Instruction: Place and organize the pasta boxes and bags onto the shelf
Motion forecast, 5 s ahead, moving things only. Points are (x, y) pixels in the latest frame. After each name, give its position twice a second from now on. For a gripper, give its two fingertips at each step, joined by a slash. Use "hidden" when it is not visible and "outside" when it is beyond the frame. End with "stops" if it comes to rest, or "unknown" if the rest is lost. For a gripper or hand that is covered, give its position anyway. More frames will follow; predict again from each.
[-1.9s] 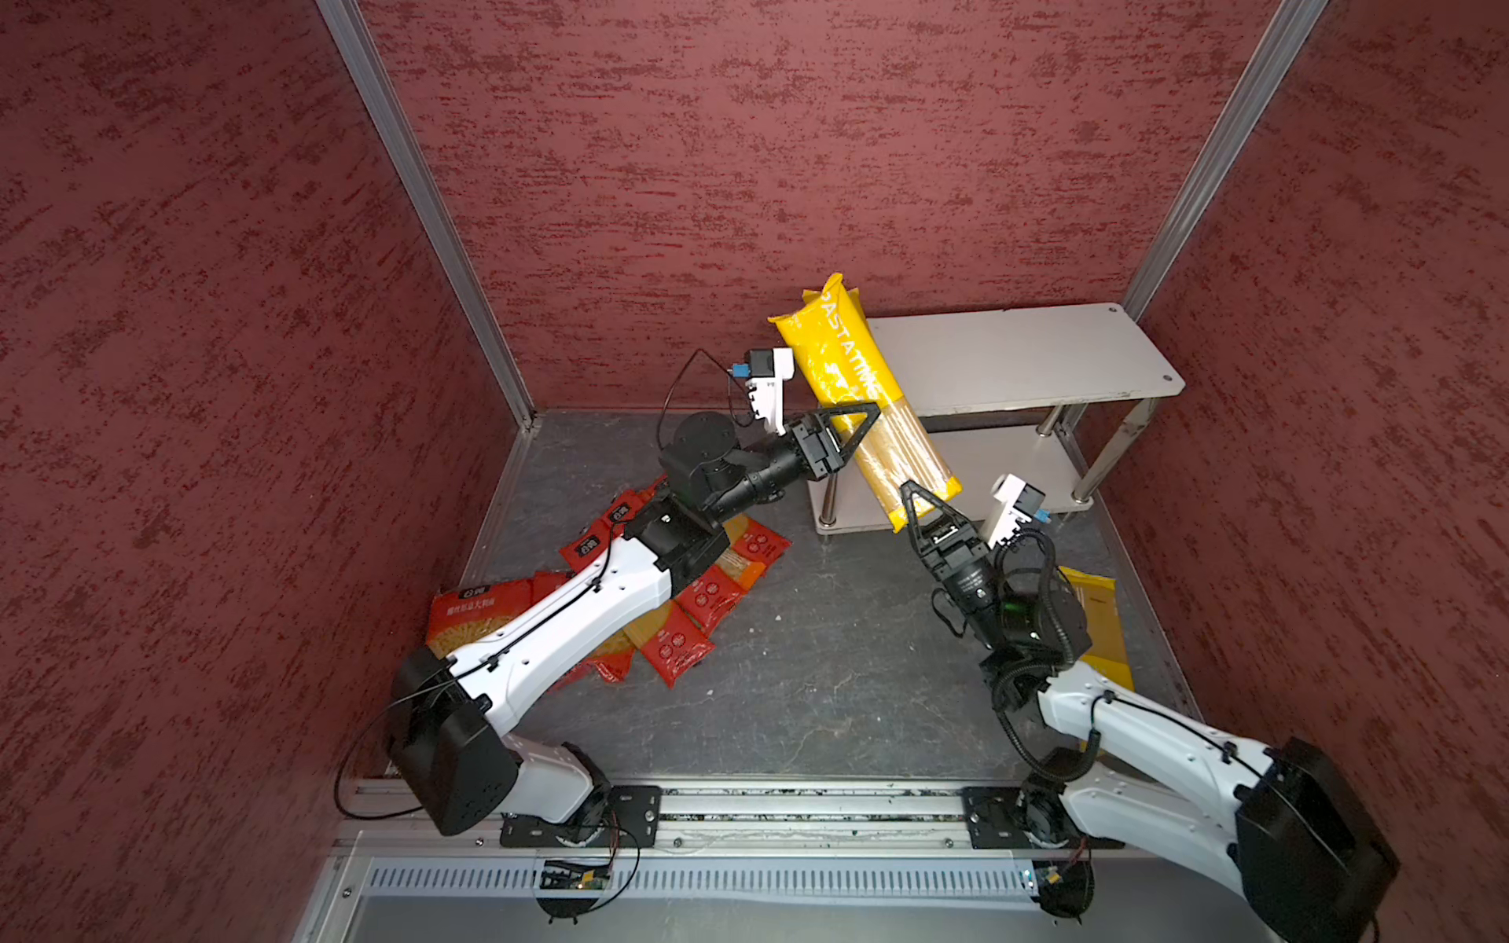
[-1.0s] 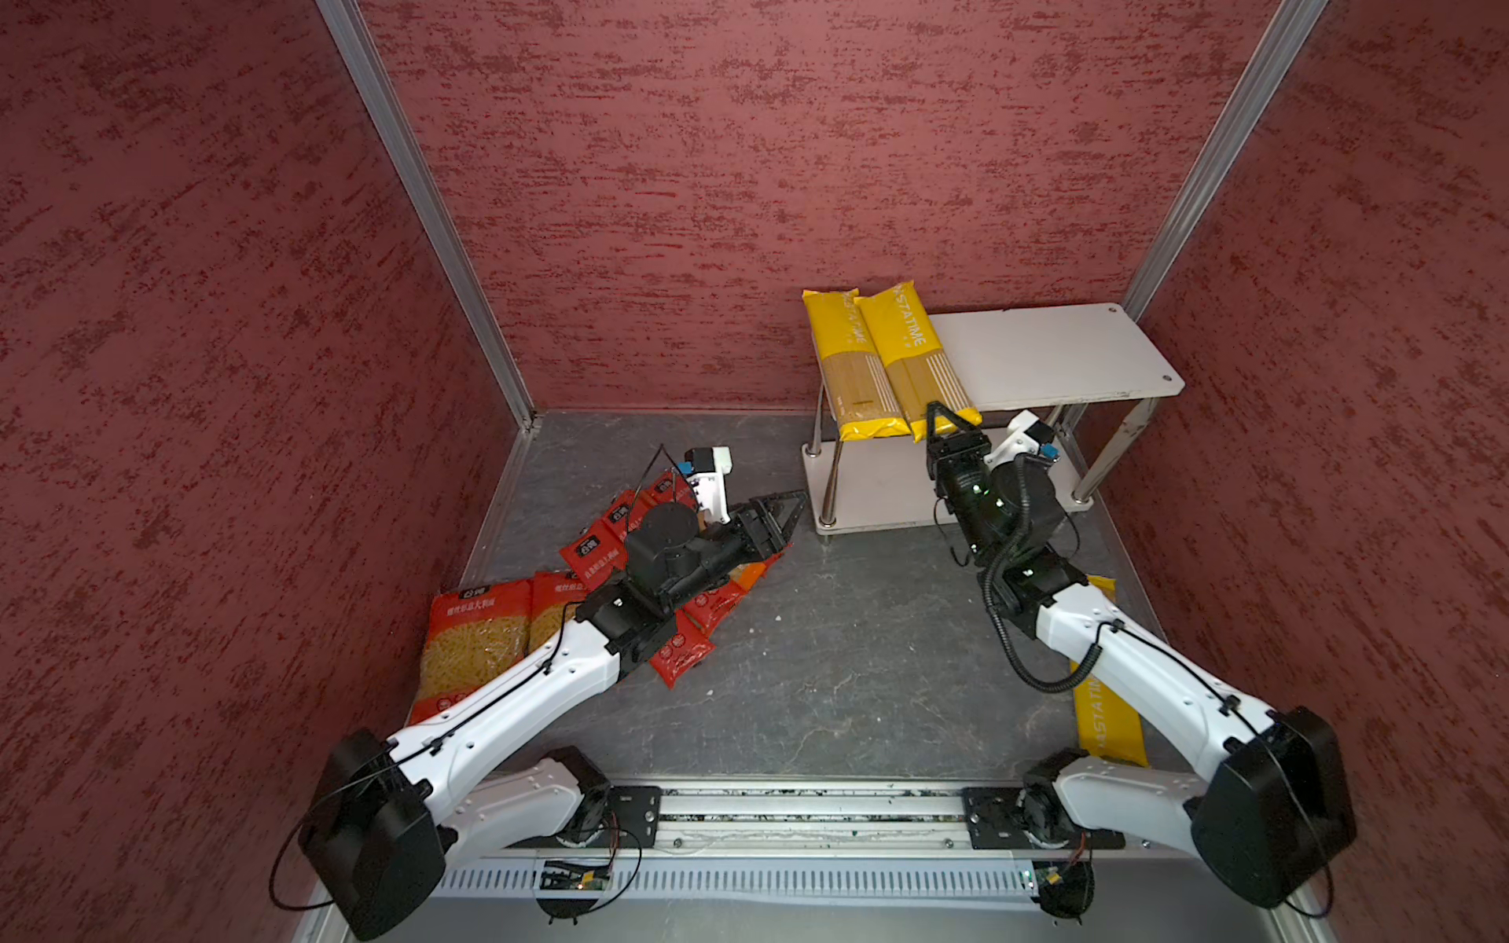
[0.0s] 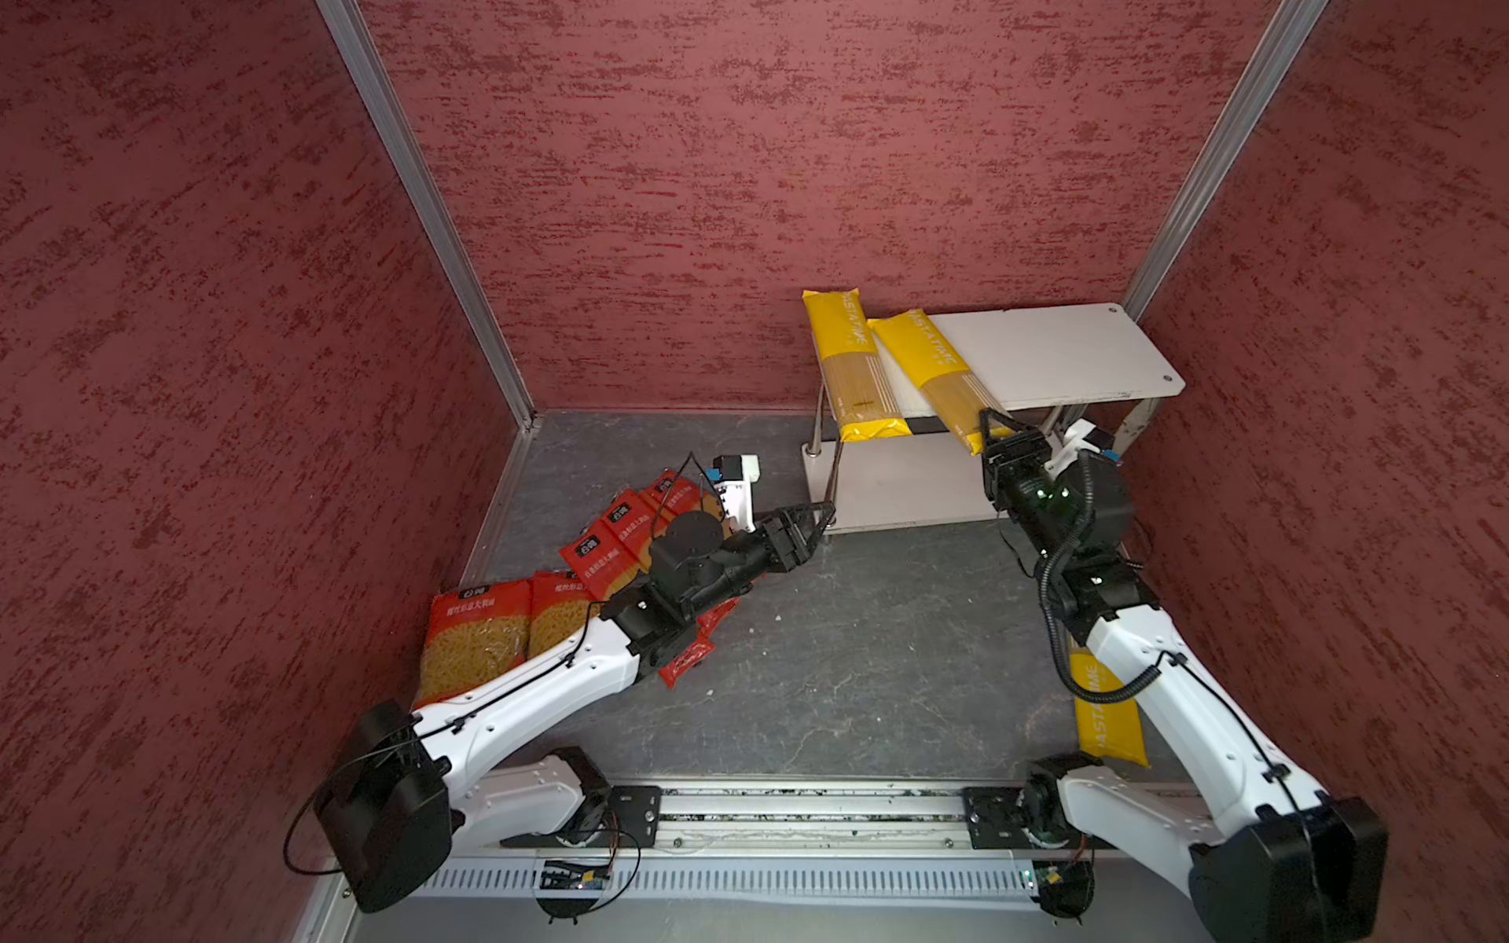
yellow spaghetti bag: (941, 380) (929, 374) (915, 369) stops
robot's left gripper: (809, 511)/(832, 507) (812, 516)/(835, 513) (807, 515)/(832, 511) (761, 371)/(786, 354) (789, 351)/(806, 337) (806, 331)/(813, 325) (817, 324)/(823, 319) (818, 323)/(825, 318) (818, 324)/(826, 318) (807, 340)/(823, 329) (806, 349)/(821, 337)
robot's right gripper: (987, 412)/(987, 436) (967, 408)/(966, 417) (944, 404)/(942, 413) (948, 392)/(947, 402) (945, 377)/(944, 398) (958, 389)/(957, 399) (933, 392)/(932, 402) (926, 391)/(925, 400) (922, 378)/(921, 397) (940, 402)/(940, 429) (933, 405)/(933, 417)

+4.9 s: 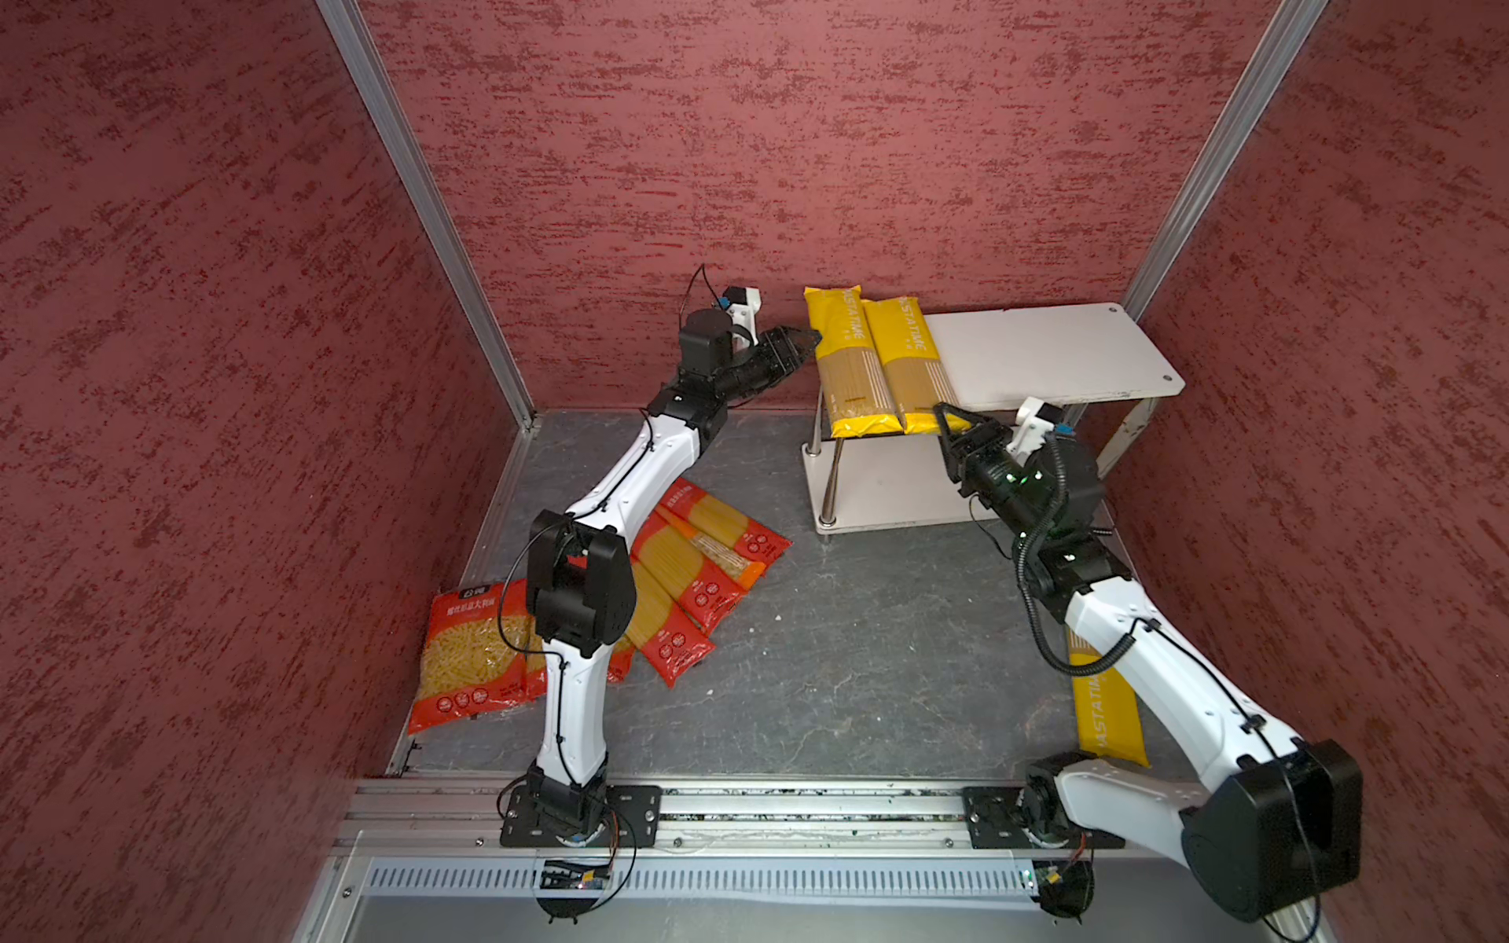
yellow spaghetti bag: (1099, 667) (1099, 667) (1099, 667) (1099, 667) (1099, 667) (1097, 666) (1096, 664) (1083, 655) (1019, 624) (994, 606) (990, 606)
robot's left gripper: (805, 348)/(820, 337) (807, 354)/(823, 342) (782, 392)/(803, 380) (771, 517)/(801, 515) (779, 569)/(810, 576) (823, 589)/(857, 599) (852, 592)/(888, 604) (841, 583)/(879, 591) (854, 607)/(892, 617) (892, 604)/(925, 615) (882, 618)/(914, 630)
robot's right gripper: (936, 407)/(936, 420) (933, 404)/(935, 429) (996, 455)/(1007, 480) (1046, 582)/(1069, 621) (1074, 625)/(1095, 668) (1039, 621)/(1057, 660) (1119, 622)/(1136, 672) (1089, 625)/(1102, 666) (979, 593)/(998, 627) (999, 612)/(1019, 652) (1001, 599)/(1012, 634)

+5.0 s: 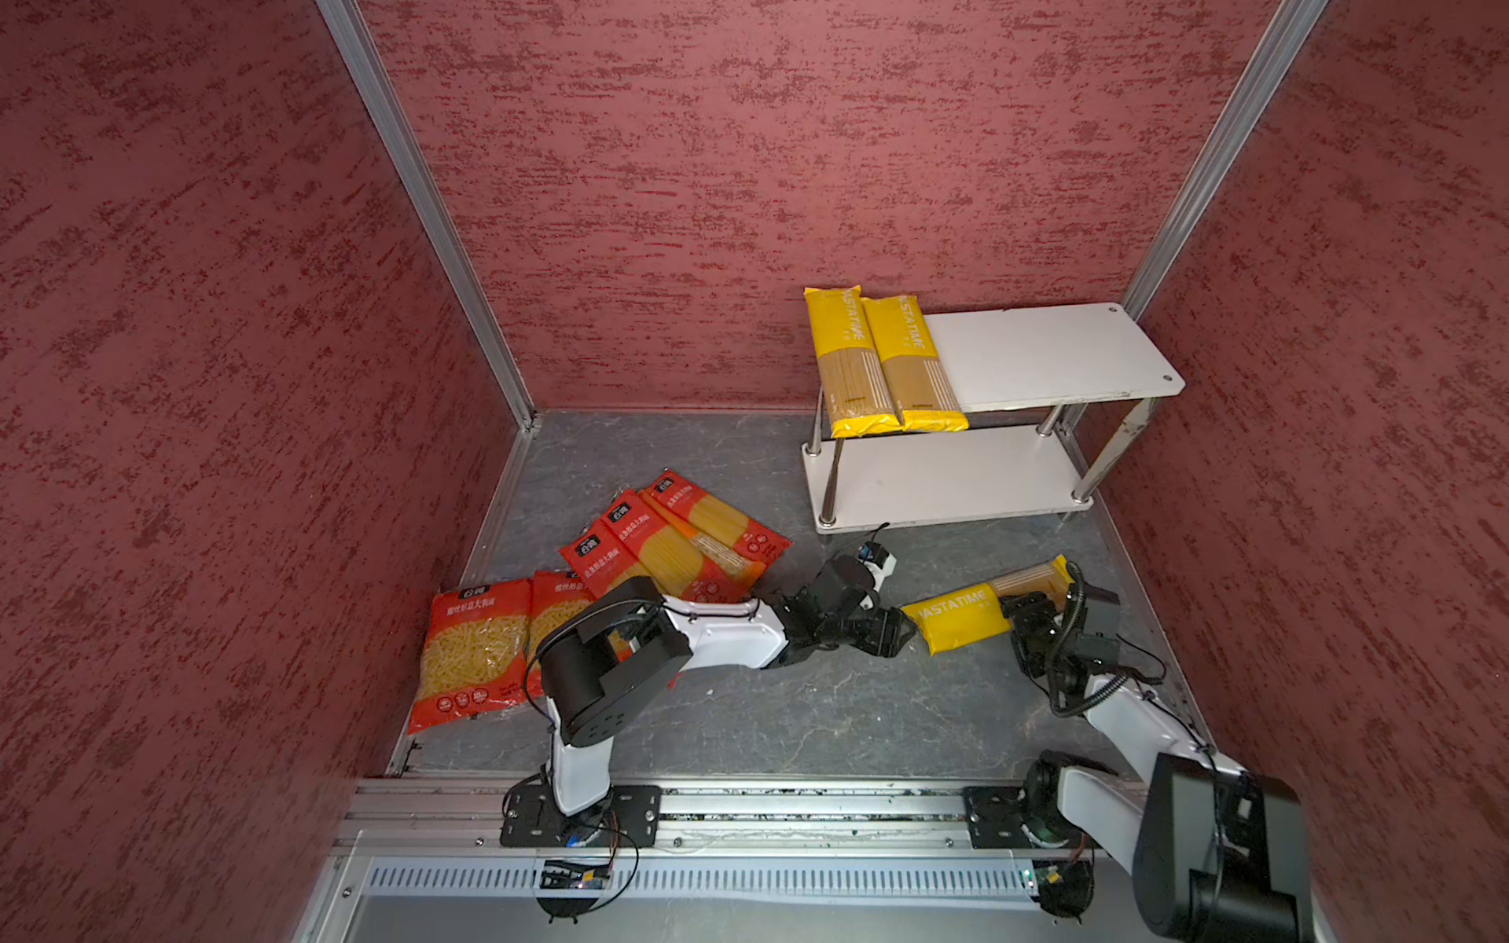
yellow spaghetti bag: (990, 606) (990, 604) (948, 631) (915, 653) (917, 655) (920, 653) (945, 626) (964, 590) (960, 547) (950, 523) (941, 497)
robot's left gripper: (882, 618)/(914, 630) (873, 604)/(904, 614) (859, 590)/(890, 598) (858, 614)/(885, 620) (881, 645)/(897, 649) (895, 646)/(902, 648) (885, 616)/(901, 620) (893, 573)/(918, 595) (880, 535)/(905, 559) (888, 526)/(911, 556) (909, 510)/(922, 536)
robot's right gripper: (1001, 599)/(1012, 634) (1004, 613)/(1005, 615) (956, 627)/(956, 628) (926, 624)/(942, 638) (933, 628)/(950, 648) (930, 626)/(933, 630) (956, 605)/(957, 607) (975, 564)/(978, 564) (966, 531)/(968, 530) (962, 512)/(963, 511) (953, 486)/(954, 484)

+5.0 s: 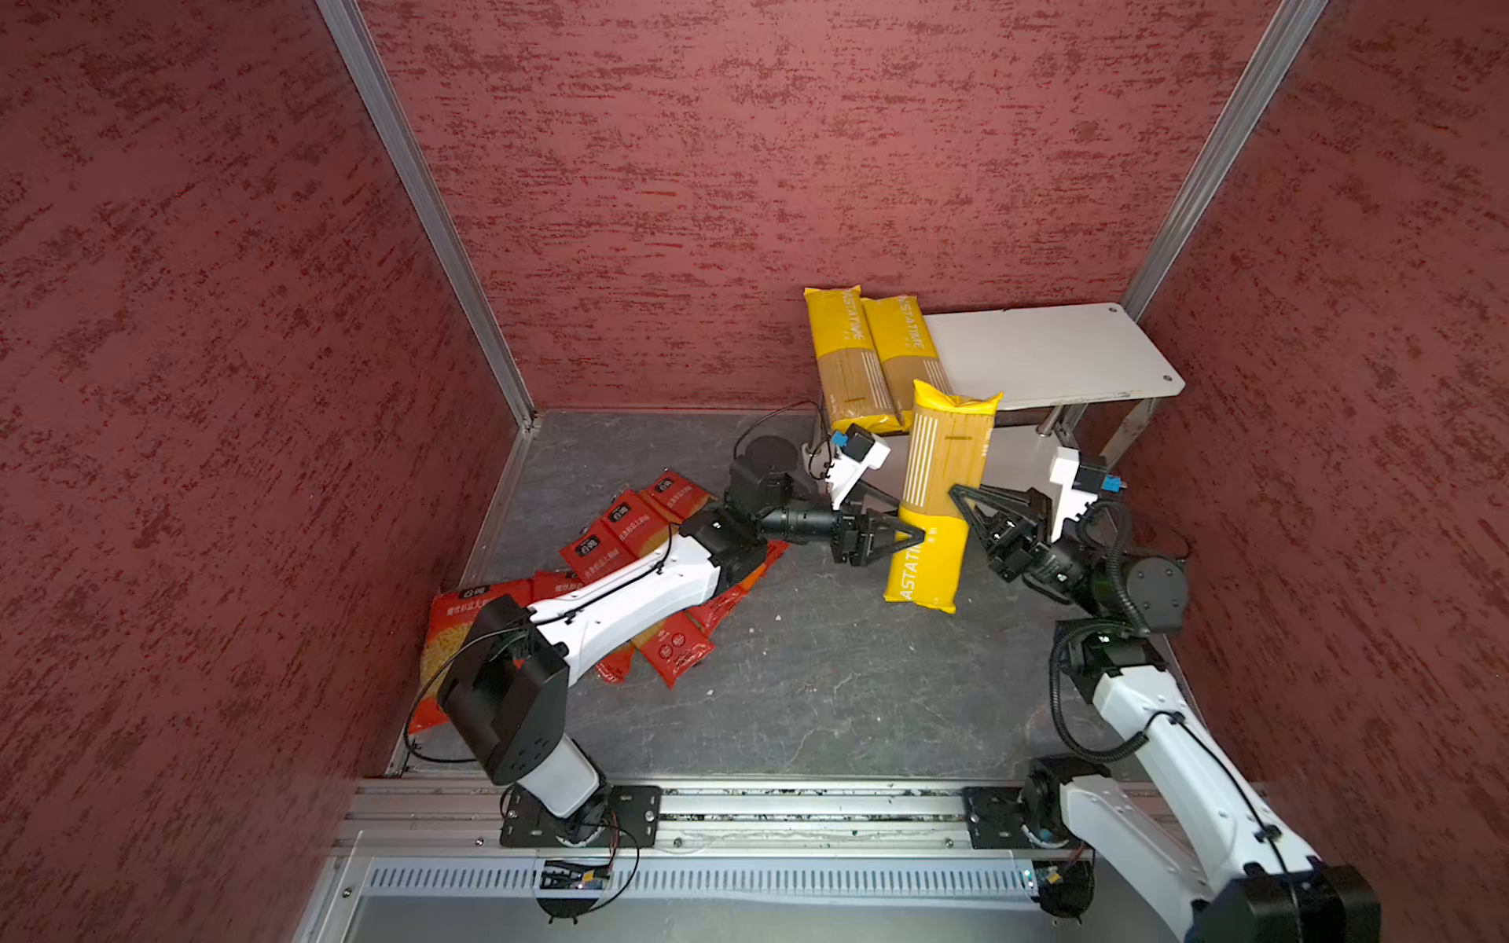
yellow spaghetti bag: (941, 497) (936, 490) (928, 470) (914, 397) (915, 357) (926, 366) (929, 365) (922, 350) (943, 352) (984, 361) (991, 360)
robot's left gripper: (909, 510)/(922, 536) (920, 516)/(924, 525) (920, 502)/(924, 507) (907, 436)/(912, 439) (922, 371)/(929, 373) (932, 390)/(938, 389) (936, 385)/(942, 384) (922, 367)/(934, 364) (886, 358)/(902, 355) (876, 383)/(892, 381) (862, 399)/(878, 397)
robot's right gripper: (953, 486)/(954, 484) (951, 474)/(952, 472) (968, 466)/(975, 455) (979, 476)/(986, 474) (969, 489)/(969, 490) (963, 468)/(961, 469) (969, 457)/(967, 456) (977, 436)/(975, 435) (993, 409)/(992, 412) (1026, 418)/(1026, 423) (1009, 394)/(1006, 406)

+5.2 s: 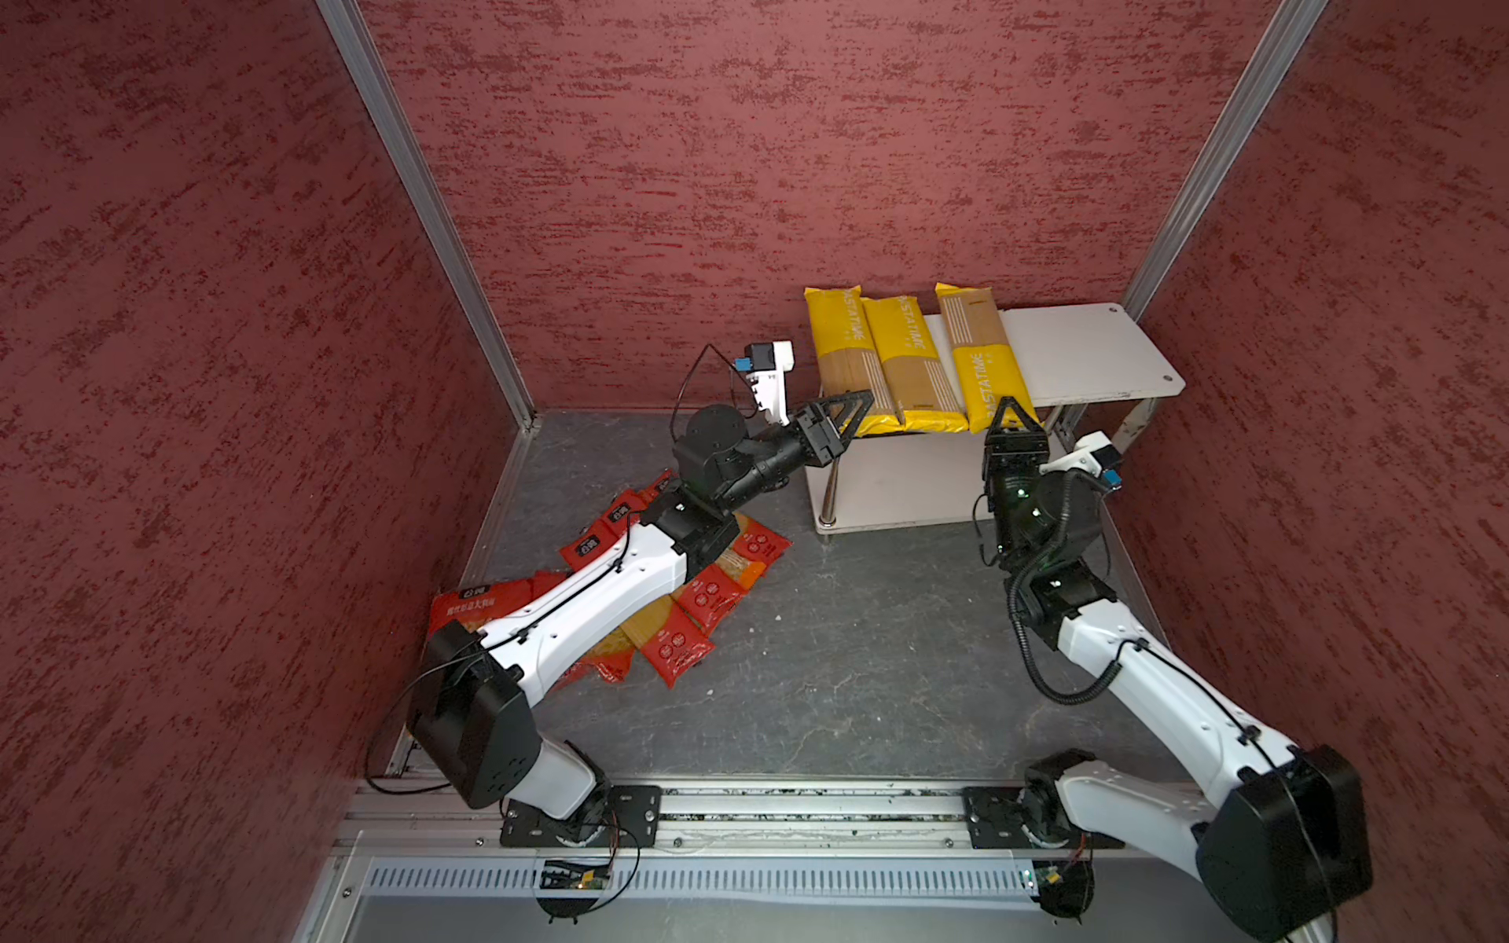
red spaghetti bag: (672, 559) (672, 559) (672, 559) (672, 559) (672, 559) (672, 559) (672, 559) (672, 559) (672, 559) (672, 559) (719, 589)
robot's left gripper: (853, 397)/(870, 395) (842, 401)/(858, 400) (835, 405)/(851, 404) (834, 404)/(850, 403) (814, 418)/(833, 420) (787, 457)/(809, 458) (753, 506)/(777, 507) (698, 563)/(726, 560) (664, 583)/(689, 572) stops
robot's right gripper: (1007, 400)/(1004, 418) (1008, 402)/(1007, 416) (997, 397)/(996, 404) (993, 396)/(991, 405) (1005, 408)/(1004, 426) (998, 446)/(998, 458) (907, 499)/(912, 507) (794, 585)/(807, 590) (732, 591)/(758, 596) (726, 592)/(732, 594) (788, 622)/(788, 622)

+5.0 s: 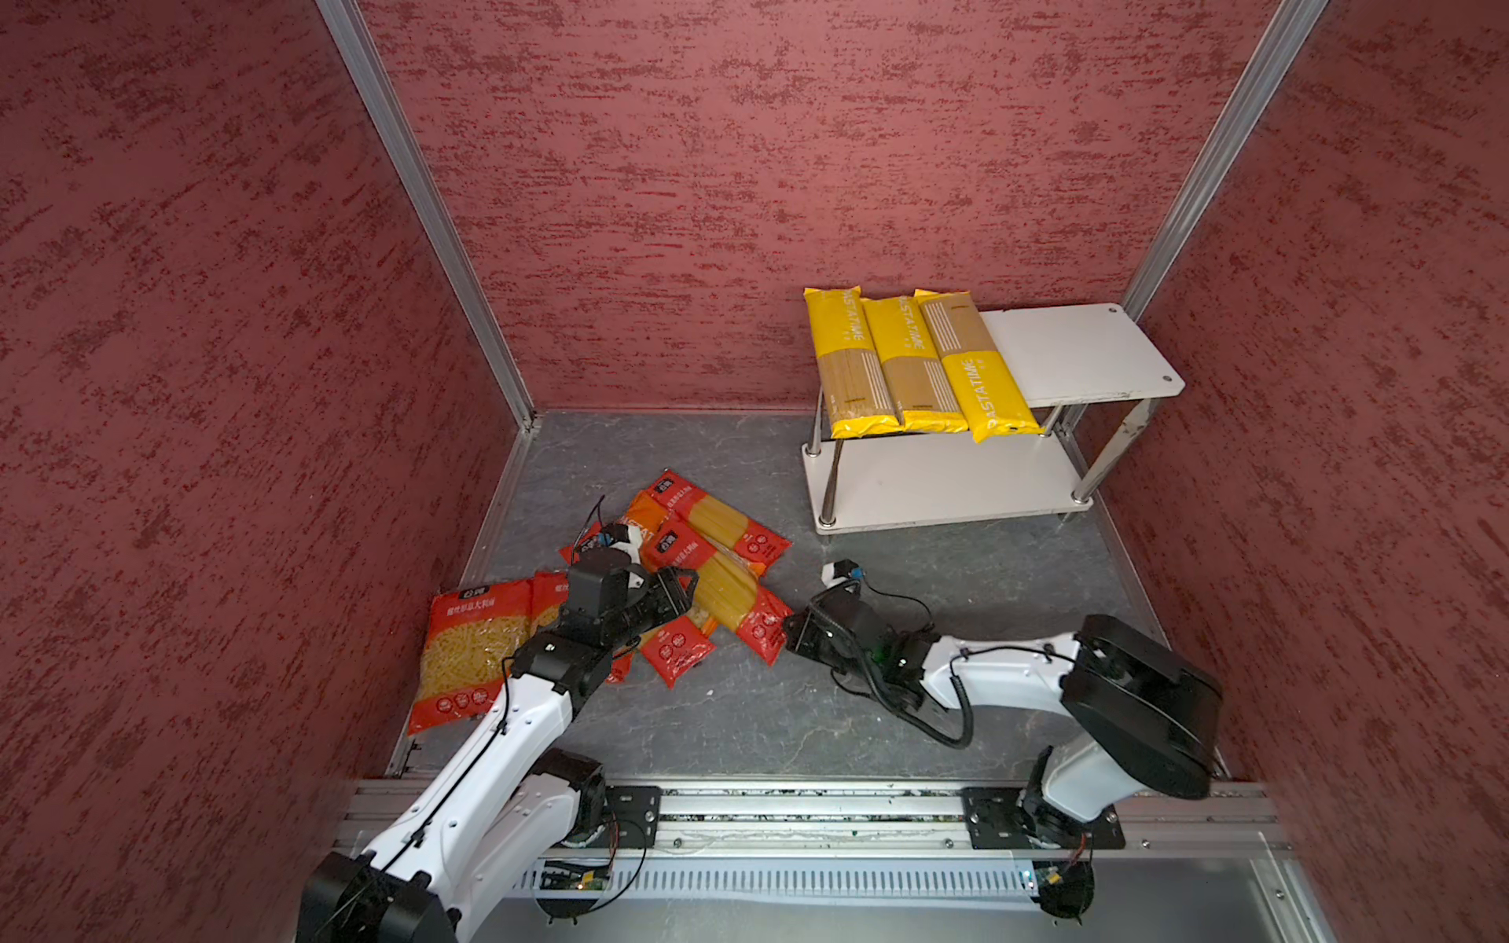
red spaghetti bag: (719, 589) (740, 629) (740, 629) (739, 634) (739, 636) (740, 634) (738, 584) (736, 521) (754, 486) (764, 472) (786, 455)
robot's left gripper: (673, 587)/(697, 576) (687, 605)/(710, 593) (708, 653)/(731, 644) (713, 658)/(725, 652) (717, 648)/(724, 644) (706, 623)/(716, 616) (669, 558)/(684, 550) (698, 518)/(716, 517) (726, 476)/(737, 482) (765, 461)/(770, 475) (789, 447)/(792, 455)
robot's right gripper: (788, 622)/(788, 622) (804, 679)/(824, 682) (761, 633)/(788, 629) (729, 626)/(749, 621) (741, 646)/(756, 643) (743, 640)/(747, 639) (743, 604)/(748, 602) (745, 540)/(750, 537) (769, 515)/(773, 510) (780, 503)/(784, 498) (802, 485)/(806, 481)

